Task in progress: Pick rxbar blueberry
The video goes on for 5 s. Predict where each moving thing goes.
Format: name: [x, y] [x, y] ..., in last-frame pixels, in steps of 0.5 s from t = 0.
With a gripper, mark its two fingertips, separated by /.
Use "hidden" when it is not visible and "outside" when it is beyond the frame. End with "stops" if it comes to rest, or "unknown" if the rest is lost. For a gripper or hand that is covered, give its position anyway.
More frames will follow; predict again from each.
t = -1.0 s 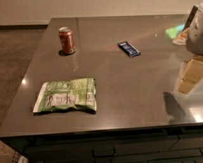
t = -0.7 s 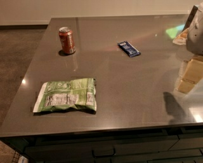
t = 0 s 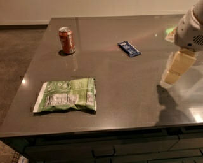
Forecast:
robot gripper: [164, 85]/[166, 39] [147, 72]/[158, 33] [134, 61]/[152, 30] [126, 56]/[145, 29] [121, 54]/[142, 31] [119, 53]/[141, 34] [118, 54]/[141, 39] [117, 55]/[141, 42] [118, 56]/[139, 44] [122, 54]/[134, 47] [125, 52]/[132, 47]

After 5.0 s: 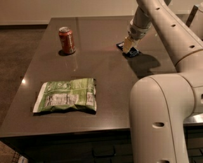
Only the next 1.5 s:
blue snack bar: [128, 50] [128, 47] [126, 42] [126, 34]
robot gripper: [125, 52]/[132, 47] [125, 50]/[131, 45] [124, 45]/[129, 40] [124, 36]/[129, 31]

